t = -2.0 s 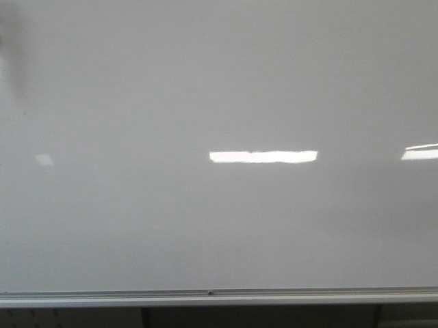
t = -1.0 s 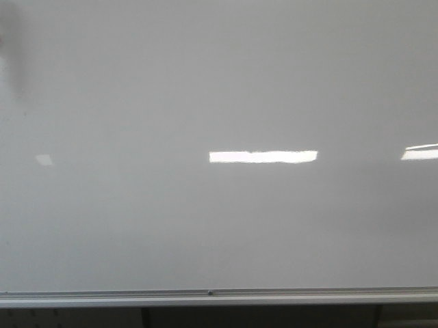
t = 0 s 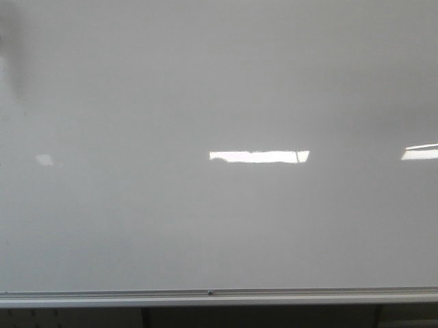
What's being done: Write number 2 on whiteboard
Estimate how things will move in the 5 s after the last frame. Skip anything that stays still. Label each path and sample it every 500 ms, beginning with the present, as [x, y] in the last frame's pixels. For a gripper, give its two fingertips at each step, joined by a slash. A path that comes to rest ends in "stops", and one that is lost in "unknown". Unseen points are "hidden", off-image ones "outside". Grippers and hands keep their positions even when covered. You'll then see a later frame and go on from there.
black whiteboard marker with taped magnet: hidden hidden hidden hidden hidden hidden hidden hidden hidden [39, 23] [166, 34]
left gripper: outside outside outside outside outside [3, 23]/[6, 62] [13, 32]/[9, 69] [15, 33]/[1, 66] outside [21, 60]/[30, 51] [136, 88]/[150, 75]

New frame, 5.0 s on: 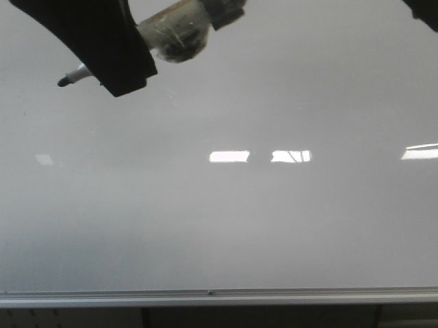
black whiteboard marker with taped magnet: [161, 34] [226, 34] [229, 32] [230, 30] [255, 26] [375, 20] [422, 18] [420, 13] [382, 27] [363, 41] [364, 76]
left gripper: [131, 86]/[145, 74] [182, 105]/[200, 89] [185, 103]/[202, 86] [189, 102]/[206, 85] [192, 104]/[210, 85] outside outside outside outside outside outside
right gripper: [431, 26]/[415, 12] [370, 40]/[348, 17] [336, 38]/[318, 19] [313, 36]/[298, 19] [307, 34]/[292, 17] outside outside outside [392, 31]/[401, 43] [370, 29]/[384, 53] [368, 72]/[384, 98]

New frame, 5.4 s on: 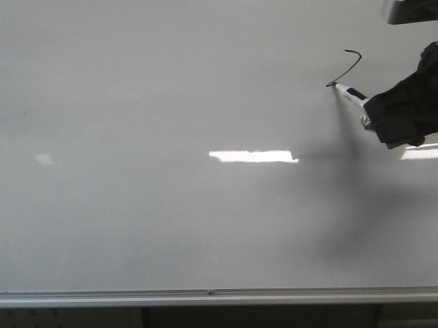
black whiteboard marker with taped magnet: [366, 107] [386, 69] [355, 37] [338, 72] [339, 72] [335, 72] [234, 73] hidden hidden hidden [10, 36]
left gripper: outside outside outside outside [304, 110]/[322, 86] [295, 108]/[308, 90] [203, 96]/[200, 85] outside outside outside [25, 57]/[16, 68]
right gripper: [370, 111]/[387, 138] [398, 85]/[416, 108] [397, 68]/[406, 62] [399, 103]/[394, 65] [399, 103]/[394, 66] [400, 102]/[383, 66] outside outside outside outside outside

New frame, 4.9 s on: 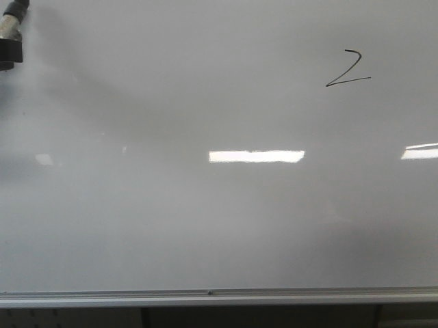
black whiteboard marker with taped magnet: [7, 34] [11, 39] [12, 41] stops
left gripper: [20, 51]/[12, 64] [27, 61]/[22, 75] [29, 66]/[27, 82] outside outside outside outside outside outside outside outside

